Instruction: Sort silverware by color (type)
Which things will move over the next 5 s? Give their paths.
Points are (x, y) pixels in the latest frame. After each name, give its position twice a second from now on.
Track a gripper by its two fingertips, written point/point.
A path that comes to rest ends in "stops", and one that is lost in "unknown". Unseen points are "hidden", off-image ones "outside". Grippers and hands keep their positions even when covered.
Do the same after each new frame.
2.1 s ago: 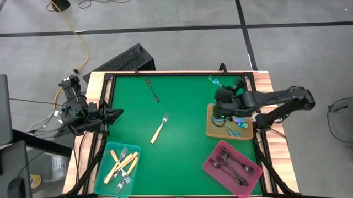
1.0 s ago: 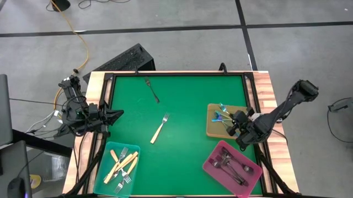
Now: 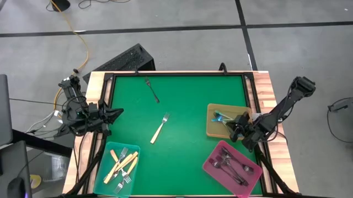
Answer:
robot's left gripper: (123, 111)/(123, 111) (124, 111)/(124, 111) (124, 111)/(124, 111) (124, 111)/(124, 111) (124, 111)/(124, 111) (122, 106)/(122, 106) (124, 103)/(124, 103) (124, 94)/(125, 95) (132, 91)/(134, 94) (145, 75)/(149, 78) (152, 79)/(156, 79)
robot's right gripper: (226, 123)/(226, 123) (226, 125)/(226, 125) (225, 126)/(226, 125) (225, 126)/(226, 125) (225, 124)/(227, 121) (221, 121)/(223, 118) (216, 115)/(219, 111) (214, 111)/(216, 107) (208, 111)/(211, 108) (205, 111)/(207, 108) (205, 111)/(207, 108)

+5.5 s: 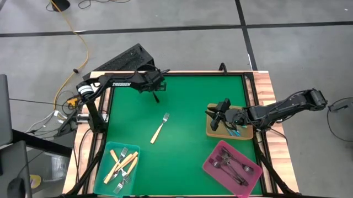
robot's left gripper: (152, 84)/(156, 85) (149, 88)/(153, 87) (152, 89)/(157, 88) (153, 80)/(153, 80) (149, 85)/(149, 85) (162, 92)/(162, 92) (178, 105)/(178, 105) (167, 94)/(167, 94) (146, 89)/(147, 91) (145, 93)/(147, 96) (147, 96)/(149, 99)
robot's right gripper: (205, 111)/(207, 108) (205, 111)/(207, 108) (205, 112)/(207, 108) (205, 112)/(207, 109) (205, 112)/(207, 109) (205, 112)/(207, 109) (205, 111)/(207, 108) (198, 100)/(200, 97) (173, 99)/(177, 94) (166, 94)/(172, 90) (167, 92)/(173, 89)

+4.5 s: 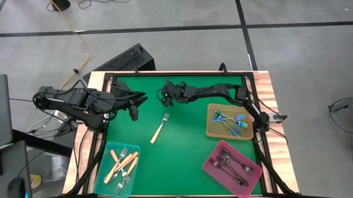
robot's left gripper: (145, 93)/(147, 96) (147, 96)/(149, 99) (151, 88)/(151, 88) (158, 80)/(158, 80) (174, 83)/(174, 83) (178, 75)/(178, 75) (183, 79)/(183, 79) (184, 80)/(184, 80) (179, 80)/(179, 80) (179, 85)/(179, 85) (177, 83)/(177, 83)
robot's right gripper: (166, 94)/(172, 90) (167, 92)/(173, 89) (168, 92)/(171, 89) (203, 83)/(204, 83) (217, 87)/(217, 87) (216, 92)/(217, 91) (216, 92)/(217, 91) (216, 94)/(217, 94) stops

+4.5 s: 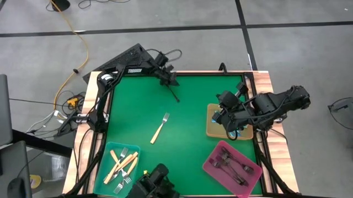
black fork: (172, 91) (172, 92) (173, 93) (178, 99) (186, 107) stops
robot's left gripper: (179, 85)/(179, 85) (177, 83)/(177, 83) (177, 74)/(177, 74) (185, 83)/(185, 83) (190, 96)/(190, 96) (165, 123)/(165, 123) (142, 142)/(142, 142) (134, 161)/(134, 161) stops
robot's right gripper: (217, 95)/(217, 94) (217, 94)/(217, 94) (217, 94)/(218, 94) (217, 95)/(218, 94) (217, 97)/(218, 96) (212, 99)/(213, 99) (198, 103)/(200, 100) (187, 101)/(193, 96) (180, 106)/(185, 102) (182, 106)/(188, 103) (183, 108)/(187, 106)

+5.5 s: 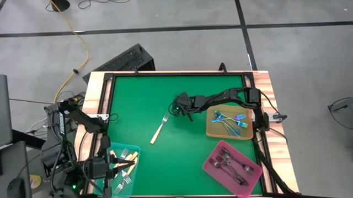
black fork: (185, 108) (196, 105) (206, 102) (217, 121) (228, 146) (229, 149) (229, 153) (231, 158) (232, 164) (232, 167) (232, 168)
robot's left gripper: (135, 163)/(135, 163) (133, 157)/(133, 157) (133, 156)/(133, 156) (134, 150)/(134, 150) (133, 124)/(133, 124) (123, 106)/(123, 106) (132, 123)/(132, 123) (130, 120)/(130, 120) (135, 118)/(135, 118) (137, 115)/(137, 115) (137, 115)/(137, 115)
robot's right gripper: (184, 108)/(184, 108) (181, 100)/(181, 100) (196, 96)/(196, 95) (227, 102)/(228, 101) (227, 124)/(228, 124) (228, 141)/(229, 141) (226, 149)/(227, 149) (230, 156)/(231, 155) (231, 164)/(231, 164) (231, 167)/(231, 167) (231, 168)/(232, 167)

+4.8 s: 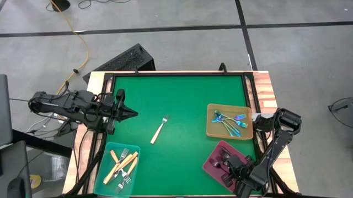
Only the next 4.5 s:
robot's left gripper: (137, 114)/(137, 114) (141, 117)/(141, 117) (141, 118)/(141, 118) (141, 118)/(141, 118) (143, 113)/(143, 113) (135, 106)/(135, 106) (130, 105)/(130, 105) (127, 103)/(127, 103) stops
robot's right gripper: (232, 168)/(232, 168) (231, 167)/(232, 167) (228, 168)/(230, 166) (228, 166)/(230, 164) (220, 156)/(222, 153) (193, 133)/(193, 130) (171, 122)/(170, 119) (154, 127)/(152, 124) (150, 127)/(148, 124) (151, 128)/(146, 122)

